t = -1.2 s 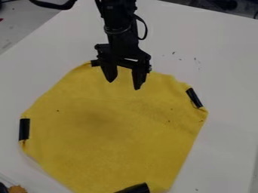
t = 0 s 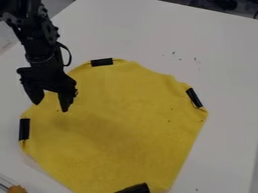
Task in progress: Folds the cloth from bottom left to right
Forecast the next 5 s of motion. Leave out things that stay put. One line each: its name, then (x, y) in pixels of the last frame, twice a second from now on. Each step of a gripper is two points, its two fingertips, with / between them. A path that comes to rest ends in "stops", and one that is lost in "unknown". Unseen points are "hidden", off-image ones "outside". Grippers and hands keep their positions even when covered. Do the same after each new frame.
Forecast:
yellow cloth with black tape: (114, 128) (114, 128) (114, 128) (113, 128) (112, 127) (122, 127) (131, 126) (136, 125) (139, 125) stops
black robot gripper: (37, 105)/(64, 112) (11, 113)/(41, 120) (5, 122)/(32, 129) (14, 128)/(28, 131) (23, 127)/(28, 129) (53, 108)/(58, 109) (87, 100)/(91, 101) (111, 105)/(115, 106) (118, 106)/(127, 104) (132, 99)/(157, 103) (134, 89)/(162, 98)

